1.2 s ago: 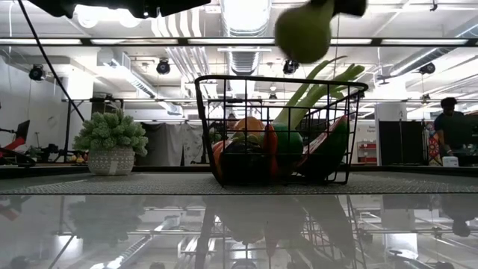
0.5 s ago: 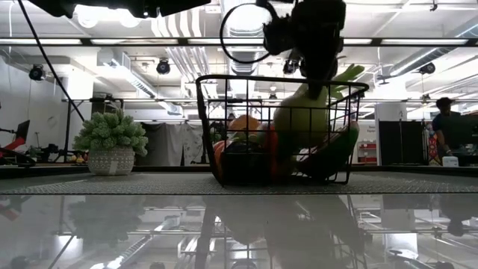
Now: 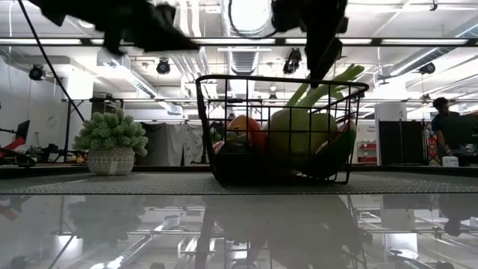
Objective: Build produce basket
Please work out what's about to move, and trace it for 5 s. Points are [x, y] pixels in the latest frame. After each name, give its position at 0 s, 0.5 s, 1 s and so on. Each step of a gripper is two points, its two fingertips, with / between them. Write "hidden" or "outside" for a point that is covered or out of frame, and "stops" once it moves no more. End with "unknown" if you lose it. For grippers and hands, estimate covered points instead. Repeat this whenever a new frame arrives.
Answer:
green pear: [299, 138] [299, 138] [288, 139] [261, 142] stops
black wire basket: [280, 130] [280, 130] [269, 130] [242, 132] stops
robot's left gripper: [198, 47]/[198, 47] [187, 85]/[187, 85] [190, 75]/[190, 75] [174, 51]/[174, 51] [126, 16]/[126, 16] [120, 35]/[120, 35] [117, 37]/[117, 37] [117, 39]/[117, 39] stops
robot's right gripper: [311, 74]/[314, 89] [337, 56]/[336, 66] [359, 110]/[359, 113] [347, 115]/[347, 117] [337, 61]/[336, 61] [341, 36]/[341, 36] [369, 29]/[369, 29] [389, 22]/[389, 22] [392, 21]/[392, 21] [388, 77]/[388, 77] [379, 79]/[379, 79]

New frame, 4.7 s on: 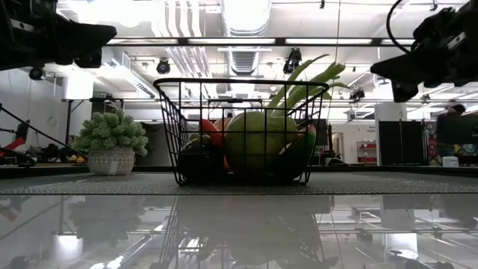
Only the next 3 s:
robot's left gripper: [117, 42]/[117, 42] [117, 43]/[117, 43] [118, 46]/[118, 46] [118, 48]/[118, 48] [119, 53]/[119, 53] [120, 59]/[120, 59] [121, 65]/[121, 65]

